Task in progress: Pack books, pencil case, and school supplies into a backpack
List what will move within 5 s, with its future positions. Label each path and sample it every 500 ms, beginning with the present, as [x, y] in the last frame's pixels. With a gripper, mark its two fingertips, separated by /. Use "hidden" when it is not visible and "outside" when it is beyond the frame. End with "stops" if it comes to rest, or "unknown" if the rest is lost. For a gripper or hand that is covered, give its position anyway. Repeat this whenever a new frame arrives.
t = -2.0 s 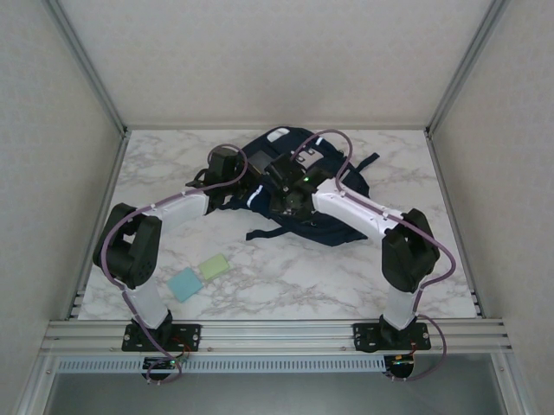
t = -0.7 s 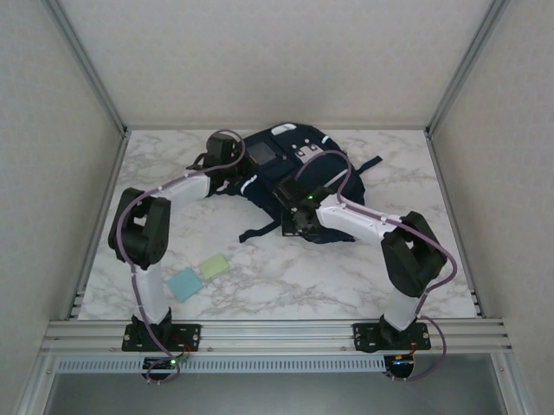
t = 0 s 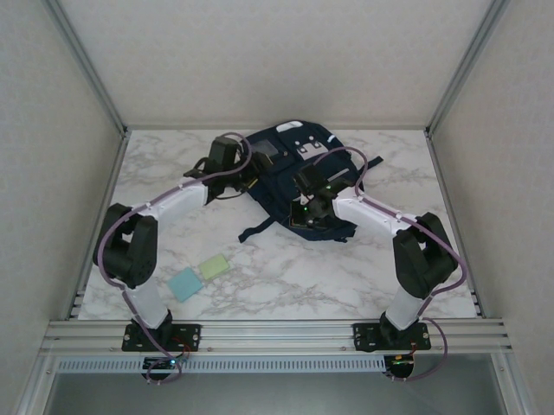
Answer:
left gripper: [269, 163]/[252, 186] [284, 186]/[267, 204] [283, 189]/[267, 206] [281, 189]/[268, 203] [280, 185]/[268, 199] [277, 186]/[267, 200] [276, 185]/[265, 198] [274, 180]/[265, 193] [273, 176]/[263, 192] [273, 176]/[263, 192] [254, 161]/[241, 177]
right gripper: [291, 221]/[305, 227] [293, 215]/[301, 224] [292, 215]/[301, 224] [285, 217]/[294, 225] [282, 212]/[292, 220] [281, 210]/[291, 218] [282, 211]/[292, 218] [280, 210]/[291, 216] [274, 214]/[285, 221] [277, 215]/[288, 221] [319, 225]/[333, 229]

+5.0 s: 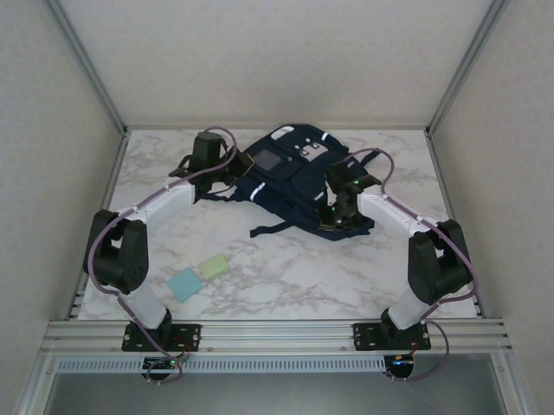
navy backpack: [306, 182] [309, 182] [304, 183] [298, 185] [286, 183] [279, 179] [277, 177] [274, 177] [269, 177] stops
left gripper: [254, 161]/[241, 177] [284, 176]/[262, 202] [278, 181]/[261, 200] [271, 186]/[259, 198] [257, 167]/[235, 187] [256, 182]/[236, 202] [258, 206]/[245, 219] [249, 201]/[237, 213] [238, 202]/[225, 212] [234, 202]/[220, 212] [232, 202]/[217, 212]
right gripper: [319, 225]/[333, 229] [296, 207]/[308, 216] [313, 212]/[326, 219] [331, 217]/[344, 222] [304, 220]/[317, 224] [285, 220]/[299, 224] [291, 215]/[304, 220] [316, 204]/[325, 209] [313, 184]/[322, 190] [313, 168]/[321, 175] [317, 160]/[323, 170]

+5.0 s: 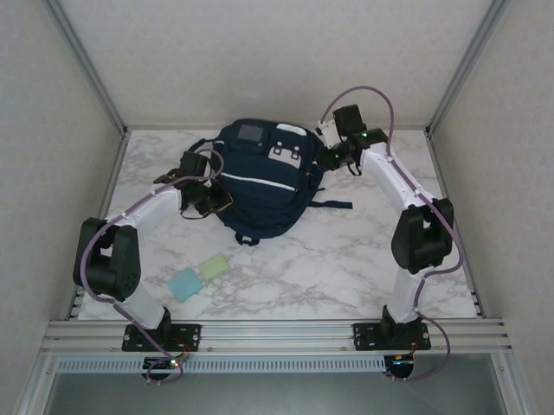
left gripper: [232, 202]/[217, 212] [231, 191]/[217, 204] [235, 199]/[222, 211] [242, 202]/[229, 213] [250, 203]/[236, 214] [252, 205]/[239, 217] [254, 207]/[239, 219] [251, 209]/[237, 220] [246, 208]/[232, 219] [243, 204]/[229, 214] [240, 199]/[226, 209]
right gripper: [317, 160]/[323, 170] [285, 183]/[290, 195] [283, 180]/[287, 192] [280, 187]/[283, 199] [277, 197]/[279, 209] [282, 188]/[284, 201] [289, 176]/[291, 188] [289, 175]/[292, 187] [286, 181]/[289, 192] [289, 175]/[292, 187] [292, 172]/[295, 183]

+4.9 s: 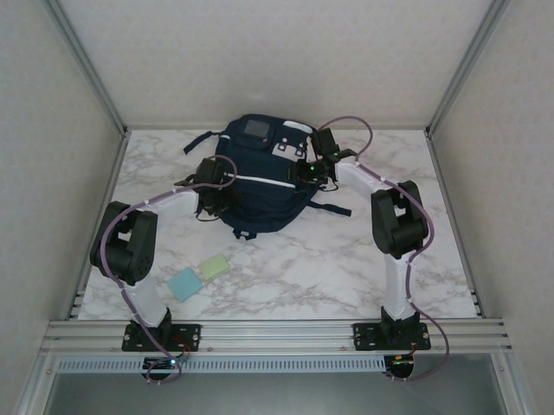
navy backpack: [267, 173] [268, 172] [283, 173] [274, 173] [274, 173] [274, 173] [275, 173] [276, 177] [284, 183] [288, 185] [284, 183]
left gripper: [240, 200]/[226, 210] [240, 195]/[227, 206] [236, 176]/[222, 186] [269, 198]/[248, 216] [276, 207]/[259, 225] [280, 200]/[264, 221] [266, 206]/[249, 218] [271, 205]/[251, 208] [299, 202]/[279, 203] [309, 205]/[289, 204] [296, 211]/[275, 209]
right gripper: [292, 171]/[294, 182] [295, 173]/[299, 183] [296, 180]/[297, 190] [280, 188]/[285, 201] [280, 191]/[286, 204] [281, 192]/[286, 204] [282, 190]/[288, 203] [296, 178]/[306, 191] [316, 178]/[329, 195] [319, 190]/[330, 208] [312, 199]/[320, 212]

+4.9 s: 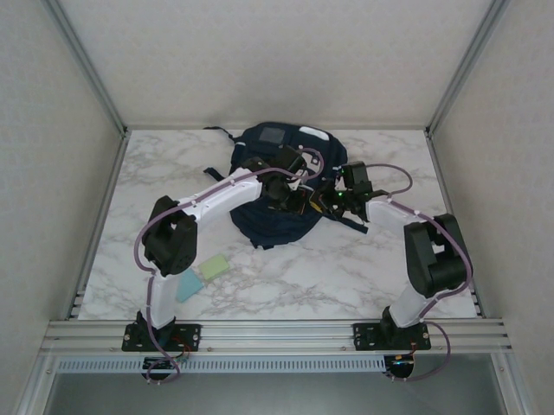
navy backpack: [285, 183] [280, 182] [276, 182] [274, 182] [278, 185] [288, 195] [288, 193] [293, 195] stops
left gripper: [302, 212]/[281, 209] [272, 210]/[251, 206] [259, 205]/[239, 203] [254, 205]/[234, 202] [254, 207]/[232, 203] [254, 213]/[243, 211] [249, 210]/[241, 209] [222, 192]/[216, 190] [212, 175]/[210, 184] [202, 159]/[204, 177] [195, 155]/[200, 174]
right gripper: [312, 198]/[319, 211] [313, 201]/[322, 214] [297, 201]/[309, 220] [282, 202]/[295, 224] [299, 201]/[306, 210] [321, 197]/[328, 206] [320, 197]/[328, 206] [330, 199]/[338, 207] [281, 217]/[290, 228] [232, 235]/[242, 248] [206, 252]/[216, 265]

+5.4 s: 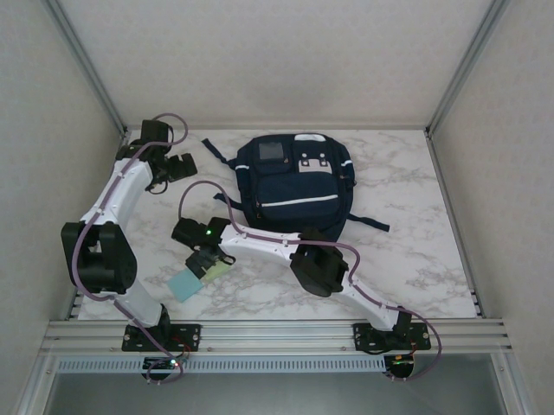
green sticky note pad: [214, 267] [218, 274] [222, 274] [220, 276] hidden hidden hidden hidden hidden hidden [308, 202]
left gripper: [190, 155]/[197, 173] [190, 155]/[197, 173] [200, 158]/[208, 176] [203, 164]/[210, 182] [203, 165]/[210, 182] [207, 159]/[214, 177] [245, 164]/[246, 181] [298, 201]/[290, 215] [314, 217]/[302, 228] [315, 205]/[304, 215] [320, 190]/[310, 201]
right gripper: [189, 265]/[201, 278] [193, 274]/[206, 286] [209, 279]/[222, 290] [207, 282]/[222, 292] [207, 283]/[222, 292] [211, 273]/[226, 282] [258, 234]/[267, 245] [329, 208]/[331, 222] [356, 209]/[356, 223] [345, 205]/[347, 218] [327, 194]/[333, 209]

